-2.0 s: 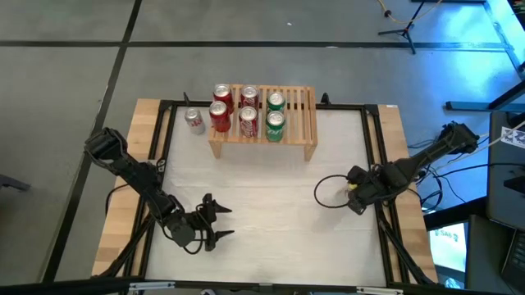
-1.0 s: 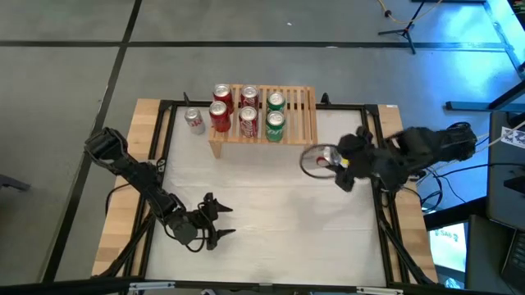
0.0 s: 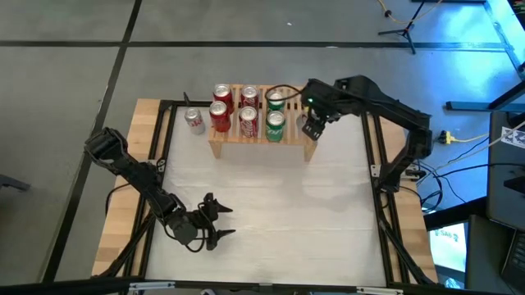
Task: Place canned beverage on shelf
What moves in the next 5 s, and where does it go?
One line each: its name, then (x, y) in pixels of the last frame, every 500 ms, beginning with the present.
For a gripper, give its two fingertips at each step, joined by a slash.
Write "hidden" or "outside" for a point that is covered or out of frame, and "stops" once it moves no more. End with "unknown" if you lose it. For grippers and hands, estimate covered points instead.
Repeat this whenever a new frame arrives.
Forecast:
robot's left gripper: (233, 211)/(236, 230) (233, 211)/(236, 230) (233, 211)/(236, 230) (233, 209)/(235, 228) (211, 165)/(220, 182) (178, 136)/(194, 147) (175, 120)/(192, 129) (180, 119)/(195, 127) (183, 111)/(198, 117) (187, 114)/(201, 119) (188, 117)/(199, 121)
robot's right gripper: (312, 122)/(321, 111) (305, 124)/(314, 111) (302, 123)/(312, 106) (308, 121)/(318, 102) (316, 147)/(327, 127) (305, 195)/(311, 173) (303, 204)/(307, 183) stops

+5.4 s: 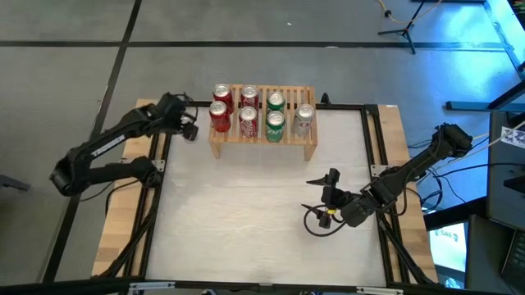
silver soda can: (189, 127) (199, 160) (221, 192) (247, 209) (266, 220) (270, 223) stops
robot's left gripper: (181, 123)/(193, 128) (194, 151)/(201, 160) (218, 185)/(220, 198) (246, 198)/(248, 212) (265, 210)/(267, 225) (269, 213)/(270, 228) (267, 214)/(268, 230) (267, 214)/(268, 230) (269, 215)/(269, 234) (270, 213)/(270, 233) (250, 209)/(251, 230)
robot's right gripper: (301, 204)/(307, 183) (302, 207)/(305, 186) (301, 212)/(304, 191) (292, 217)/(295, 196) (289, 220)/(291, 198) (289, 221)/(291, 199) (289, 221)/(291, 199) (289, 224)/(290, 202) (289, 225)/(290, 203) (289, 225)/(290, 203) (295, 199)/(302, 179)

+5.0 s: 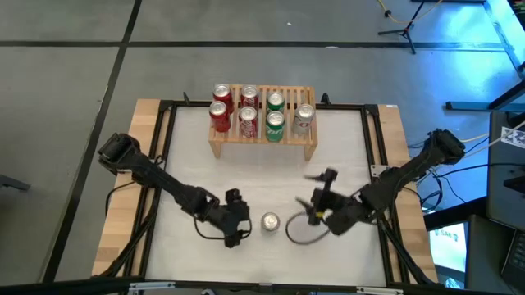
robot's left gripper: (250, 209)/(251, 230) (241, 211)/(243, 231) (241, 210)/(244, 230) (242, 210)/(244, 229) (242, 210)/(244, 229) (245, 207)/(249, 227) (246, 214)/(250, 233) (248, 212)/(252, 231) (260, 218)/(261, 239) (262, 228)/(260, 249) (258, 225)/(258, 245)
robot's right gripper: (295, 199)/(302, 179) (300, 153)/(302, 147) (303, 138)/(303, 137) (303, 129)/(303, 128) (302, 127)/(303, 127) (301, 186)/(302, 185) (302, 221)/(302, 216) (290, 229)/(293, 207) (276, 231)/(279, 211) (281, 223)/(285, 204) (285, 233)/(286, 214)

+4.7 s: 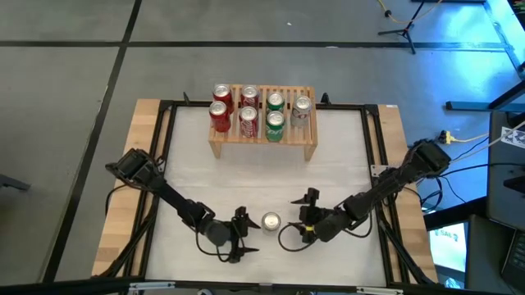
silver soda can: (271, 223) (271, 223) (274, 223) (273, 223) (274, 223) (276, 221) (288, 204) (304, 151) (303, 129) stops
robot's left gripper: (261, 229)/(259, 250) (260, 217)/(262, 237) (264, 232)/(262, 252) (258, 231)/(258, 250) stops
robot's right gripper: (287, 221)/(290, 203) (279, 233)/(282, 214) (287, 222)/(290, 204) (281, 234)/(283, 213) (268, 233)/(269, 212) (269, 231)/(270, 212) (281, 217)/(282, 199) (297, 152)/(304, 135) (296, 130)/(304, 115) (294, 128)/(301, 114) (293, 128)/(305, 109)

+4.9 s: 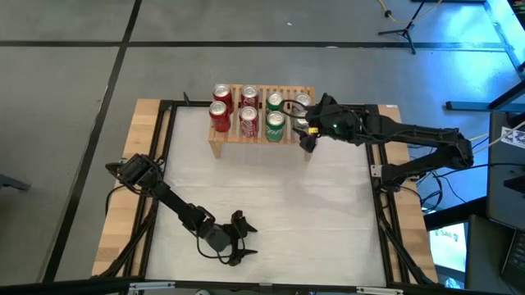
robot's left gripper: (258, 232)/(258, 251) (258, 232)/(258, 251) (260, 223)/(260, 241) (249, 201)/(248, 212) (226, 189)/(226, 190) (222, 181)/(222, 181) (214, 177)/(214, 177) (211, 174)/(211, 174) (211, 175)/(211, 175) (211, 177)/(211, 177) (206, 173)/(206, 173)
robot's right gripper: (293, 128)/(304, 110) (296, 126)/(309, 106) (313, 138)/(321, 119) (315, 156)/(316, 149) (310, 171)/(310, 171) (310, 177)/(310, 177) (321, 179)/(321, 179) (330, 176)/(330, 176) stops

